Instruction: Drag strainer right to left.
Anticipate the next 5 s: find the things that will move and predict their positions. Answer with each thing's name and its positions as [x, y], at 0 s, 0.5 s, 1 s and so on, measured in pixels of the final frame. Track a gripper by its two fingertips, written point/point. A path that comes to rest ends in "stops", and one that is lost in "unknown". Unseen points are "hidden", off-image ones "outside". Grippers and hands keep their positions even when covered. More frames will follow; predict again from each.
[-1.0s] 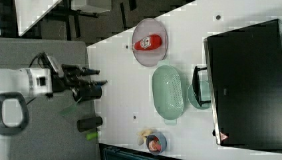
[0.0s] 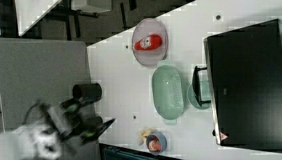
green oval strainer: [169, 92] [169, 92] [169, 92] [165, 93] [160, 93] [156, 94] [147, 97] [140, 96] [133, 96] [126, 96] [120, 96]
black robot gripper: [100, 98]/[115, 118] [128, 89]/[139, 108] [156, 80]/[162, 98] [159, 81]/[164, 98] [155, 84]/[159, 101] [151, 87]/[154, 104] [145, 90]/[147, 106] [138, 88]/[140, 104] [131, 88]/[133, 103] [126, 89]/[127, 103] [120, 89]/[121, 103]

